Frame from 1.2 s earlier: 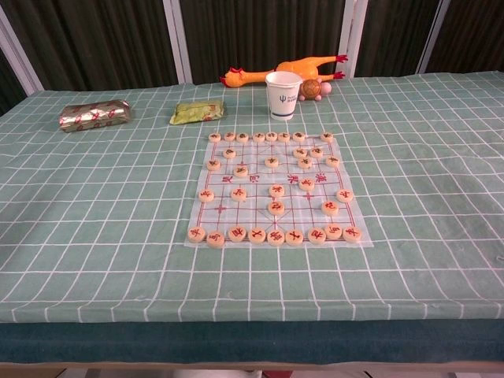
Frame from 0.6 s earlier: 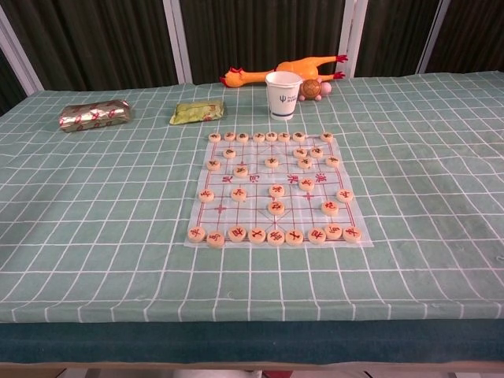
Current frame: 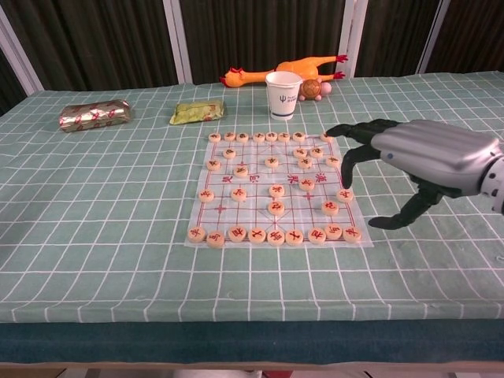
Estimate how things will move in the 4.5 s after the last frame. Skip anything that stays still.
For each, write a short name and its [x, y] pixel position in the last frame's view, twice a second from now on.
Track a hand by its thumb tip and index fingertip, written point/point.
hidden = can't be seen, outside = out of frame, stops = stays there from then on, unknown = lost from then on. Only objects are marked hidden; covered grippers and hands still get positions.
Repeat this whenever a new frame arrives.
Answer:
round xiangqi piece with red horse character: [333, 232] [333, 232] [333, 232] [334, 232] [332, 218] [321, 202] [307, 199] [311, 204] stops
five-fingered robot hand: [369, 223]/[346, 187] [341, 232]/[328, 209] [335, 237]/[325, 218] [333, 243]/[325, 225] [330, 229]/[324, 211] [318, 212]/[313, 195] [303, 208]/[300, 192] [308, 212]/[302, 196] [310, 206]/[297, 184] outside

